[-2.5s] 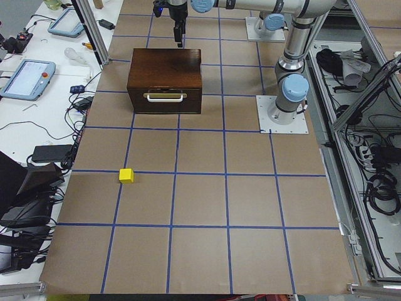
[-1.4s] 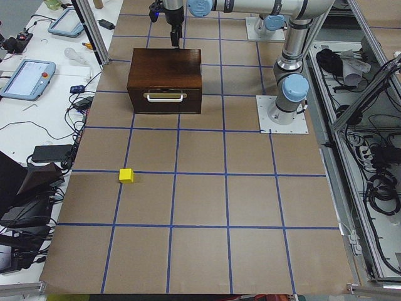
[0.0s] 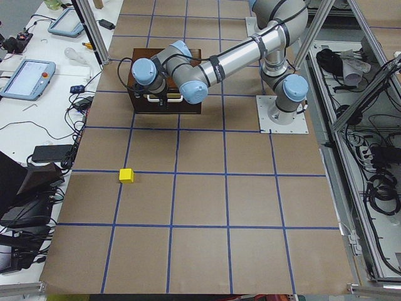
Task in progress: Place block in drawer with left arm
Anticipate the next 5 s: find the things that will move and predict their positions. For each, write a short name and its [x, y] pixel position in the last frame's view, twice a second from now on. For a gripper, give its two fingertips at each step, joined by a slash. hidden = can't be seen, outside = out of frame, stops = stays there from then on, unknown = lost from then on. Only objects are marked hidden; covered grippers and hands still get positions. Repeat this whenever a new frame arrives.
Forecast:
robot's left gripper: [167, 106]/[166, 88] [167, 114]/[167, 96] [169, 116]/[168, 98] [170, 115]/[169, 98] [170, 115]/[169, 98] [170, 116]/[169, 98] [170, 117]/[170, 99] [170, 117]/[169, 100] [169, 118]/[168, 100] [170, 120]/[169, 102] [170, 121]/[170, 104]

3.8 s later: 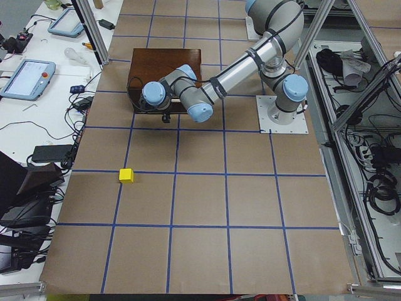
wooden drawer with white handle: [165, 93] [165, 93] [165, 93] [165, 94] [165, 97] [165, 100] [165, 103] [165, 106] stops
robot's left gripper: [169, 117]/[169, 100] [169, 119]/[169, 101] [170, 121]/[170, 103] [170, 122]/[170, 105] [170, 127]/[170, 109] [170, 130]/[170, 112] [171, 134]/[170, 116] [172, 138]/[171, 120] [172, 140]/[171, 122] [172, 140]/[170, 122] [168, 140]/[167, 121]

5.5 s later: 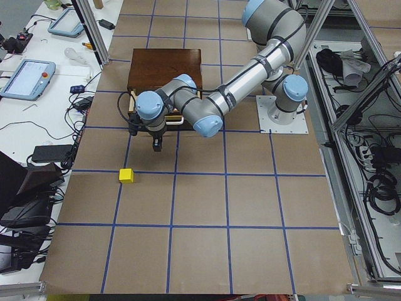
robot's left gripper: [160, 147]/[161, 128] [150, 160]/[156, 142] [138, 166]/[151, 151] [128, 170]/[146, 161] [124, 173]/[144, 171] [120, 176]/[140, 176] [118, 174]/[137, 174] [118, 174]/[137, 175] [119, 176]/[137, 177] [122, 177]/[133, 177] [121, 176]/[133, 177]

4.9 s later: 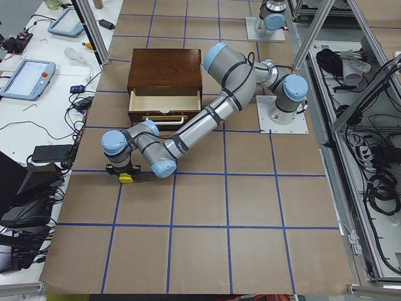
yellow block: [126, 176] [132, 154] [137, 133] [143, 111] [153, 98] [157, 97] [161, 99] [164, 101] [168, 104] stops
robot's left gripper: [122, 176]/[133, 177] [121, 171]/[133, 171] [129, 145]/[141, 146] [138, 114]/[150, 115] [150, 97]/[162, 97] [158, 98]/[169, 98] [159, 100]/[170, 100] [159, 102]/[170, 102] [159, 104]/[172, 103] [155, 100]/[173, 100] [155, 86]/[174, 85]

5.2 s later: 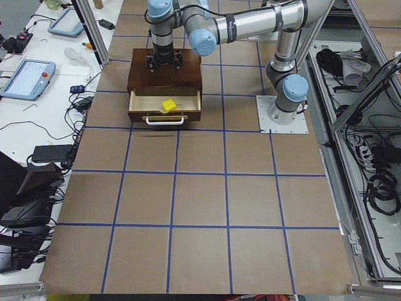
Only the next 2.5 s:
robot's left gripper: [156, 76]/[175, 74] [164, 55]/[180, 49] [169, 51]/[180, 41] [173, 50]/[180, 38] [178, 50]/[183, 38] [180, 50]/[185, 38]

